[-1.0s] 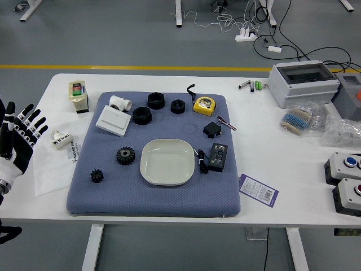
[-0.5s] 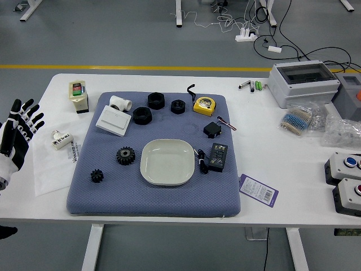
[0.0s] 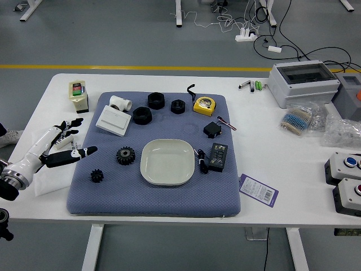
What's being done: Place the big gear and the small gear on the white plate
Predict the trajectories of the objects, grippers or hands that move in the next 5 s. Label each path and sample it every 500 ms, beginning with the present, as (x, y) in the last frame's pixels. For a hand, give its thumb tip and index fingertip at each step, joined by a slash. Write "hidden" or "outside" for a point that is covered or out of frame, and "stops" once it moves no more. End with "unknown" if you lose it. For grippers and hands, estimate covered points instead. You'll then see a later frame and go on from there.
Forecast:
small black gear: (97, 176) (97, 176) (97, 176) (97, 175) (108, 167) (144, 154) (170, 158) (169, 160) stops
white and black robot hand: (96, 148)/(82, 119) (94, 182)/(90, 144) (101, 184)/(104, 160) (101, 180)/(106, 166) (111, 171)/(116, 159) (149, 159)/(155, 146) (176, 163)/(183, 147) (170, 163)/(175, 128) (153, 161)/(157, 123) (131, 168)/(138, 143) (126, 167)/(134, 147)

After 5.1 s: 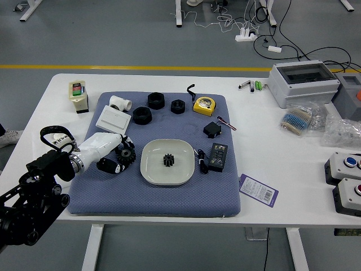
big black gear: (126, 155) (136, 136) (167, 153) (168, 166) (170, 173) stops
white and black robot hand: (126, 167)/(134, 147) (138, 147)/(143, 126) (166, 166)/(175, 144) (167, 176)/(175, 153) (161, 169)/(166, 134) (139, 113)/(126, 73) (54, 81)/(45, 61) (1, 58)/(6, 51) (0, 59)/(1, 51) outside outside

